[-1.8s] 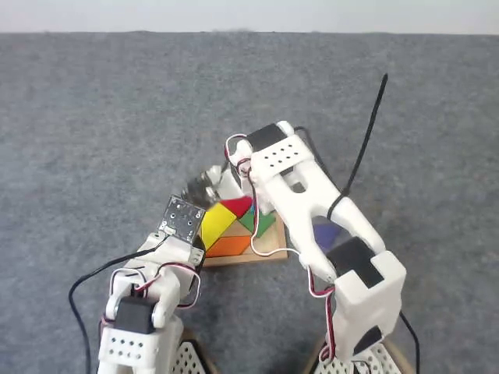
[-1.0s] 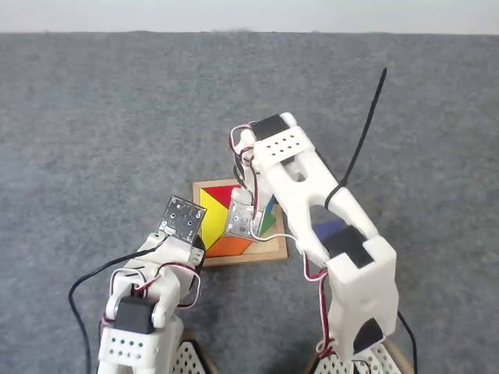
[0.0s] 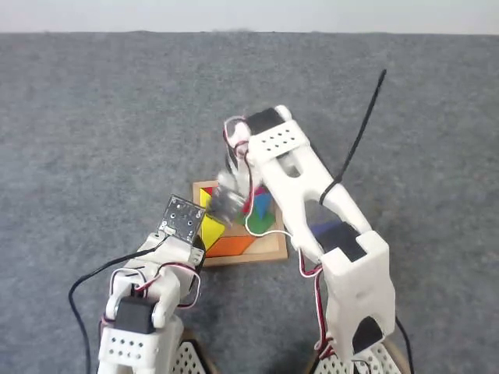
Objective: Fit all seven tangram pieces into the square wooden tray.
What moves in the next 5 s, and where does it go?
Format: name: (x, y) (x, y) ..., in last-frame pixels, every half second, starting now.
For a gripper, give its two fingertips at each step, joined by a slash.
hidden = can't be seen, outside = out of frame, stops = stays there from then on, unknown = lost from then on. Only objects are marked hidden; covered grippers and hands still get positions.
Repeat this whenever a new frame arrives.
right gripper: (267, 205)/(257, 195) (263, 206)/(263, 196) (260, 207)/(268, 198) (255, 214)/(267, 204) (254, 220)/(265, 209) (257, 217)/(267, 207) (259, 211)/(269, 201) (264, 206)/(274, 197) (298, 220)/(308, 212) (324, 232)/(331, 221) (327, 235)/(331, 224)

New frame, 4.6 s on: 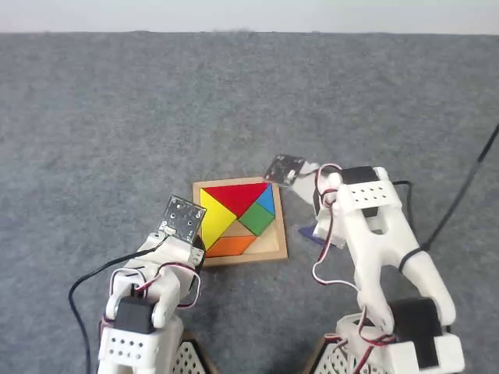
purple triangle: (323, 233) (322, 233) (321, 234) (320, 234) hidden hidden hidden (309, 240) hidden hidden hidden
right gripper: (328, 234)/(334, 223) (327, 236)/(330, 224) (325, 237)/(325, 226) (325, 238)/(323, 227) (327, 238)/(322, 227) (326, 239)/(321, 228) (321, 239)/(319, 228) (315, 240)/(314, 228) (312, 246)/(312, 234) (308, 251)/(310, 240) (303, 252)/(309, 241)

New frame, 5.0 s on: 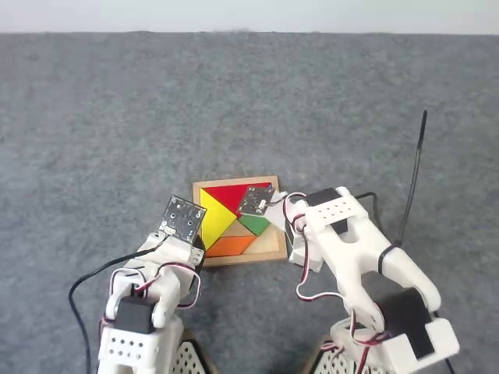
right gripper: (303, 252)/(309, 241) (302, 252)/(309, 242) (299, 253)/(308, 243) (295, 254)/(305, 244) (294, 256)/(302, 244) (294, 257)/(301, 244) (294, 257)/(302, 243) (296, 253)/(306, 240) (285, 266)/(282, 249) (274, 252)/(266, 237) (276, 247)/(267, 233)

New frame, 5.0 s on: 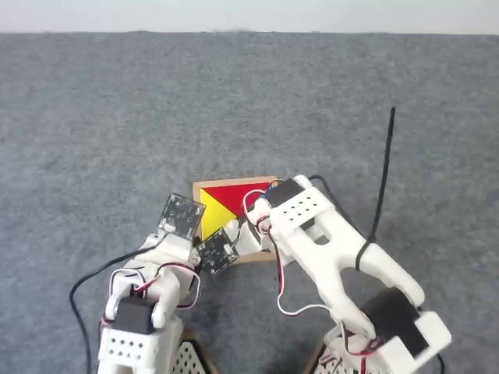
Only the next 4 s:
right gripper: (276, 247)/(267, 233) (276, 247)/(266, 233) (271, 247)/(260, 234) (271, 246)/(260, 232) (275, 243)/(265, 229) (293, 233)/(294, 217) (325, 248)/(332, 238) (345, 261)/(353, 256) (346, 263)/(355, 259)

